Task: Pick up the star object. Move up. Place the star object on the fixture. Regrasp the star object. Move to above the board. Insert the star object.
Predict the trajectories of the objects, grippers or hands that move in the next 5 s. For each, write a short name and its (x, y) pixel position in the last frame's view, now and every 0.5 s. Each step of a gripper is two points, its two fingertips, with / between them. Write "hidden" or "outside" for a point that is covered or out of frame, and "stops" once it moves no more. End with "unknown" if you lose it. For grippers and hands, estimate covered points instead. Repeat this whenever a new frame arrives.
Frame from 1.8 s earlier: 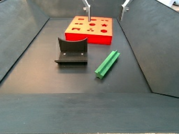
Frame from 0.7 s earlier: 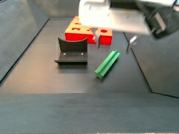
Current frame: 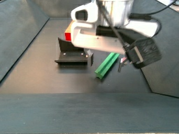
green star peg: (108, 64) (108, 64) (108, 64) (108, 64) (107, 65) (107, 65) (106, 65) (107, 59) (108, 50) (110, 41) (109, 25)
gripper: (93, 65)/(117, 70) (88, 70)/(111, 75) (91, 69)/(112, 76) (93, 72)/(114, 78) (93, 72)/(114, 79) (99, 73)/(108, 76) (97, 73)/(106, 76) (97, 72)/(106, 75) (98, 63)/(108, 66) (98, 52)/(109, 55) (100, 36)/(112, 39)

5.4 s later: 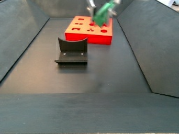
green star peg: (106, 10) (89, 1) (83, 3) (76, 5) (71, 7) (71, 14) (72, 31) (72, 42) stops
gripper: (94, 22)/(107, 25) (82, 10)/(94, 12) (73, 9)/(85, 10) (66, 15)/(78, 16) (65, 17)/(77, 17) (66, 20)/(77, 19) (68, 38)/(78, 38) (68, 51)/(77, 51) (62, 55)/(82, 55) (59, 43)/(81, 43) (57, 30)/(80, 30)

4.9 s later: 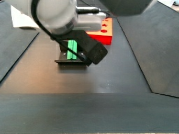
gripper: (57, 33)/(80, 32) (55, 12)/(79, 11) outside outside outside outside outside outside (60, 10)/(83, 8) (62, 25)/(83, 24) (64, 37)/(83, 35)

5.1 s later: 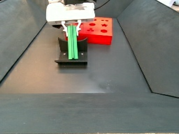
green star peg: (73, 42) (69, 31) (65, 15) hidden hidden hidden hidden hidden hidden hidden hidden
gripper: (67, 38)/(79, 37) (66, 27)/(75, 27) (62, 10)/(72, 10) outside outside outside outside outside outside outside outside

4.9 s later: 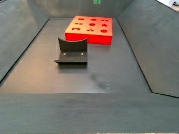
green star peg: hidden (100, 0) (100, 0) (103, 0) (105, 1) (105, 3) (104, 5) (105, 7) (105, 8) (107, 10) (107, 10)
gripper: outside outside outside outside outside outside outside outside outside/(110, 0) (105, 1)/(112, 1) (105, 1)/(111, 2)

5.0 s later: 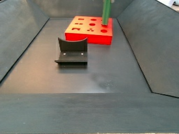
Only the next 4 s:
green star peg: (107, 10) (106, 11) (105, 11) (106, 11) (106, 12) (105, 14) (105, 18) (105, 19) (105, 20)
gripper: (105, 1)/(111, 2) (105, 1)/(111, 2) (103, 2)/(109, 3) (105, 2)/(111, 3) (105, 2)/(111, 3) (105, 4)/(110, 6) (104, 9)/(109, 11) (104, 13)/(109, 15) (104, 13)/(109, 15)

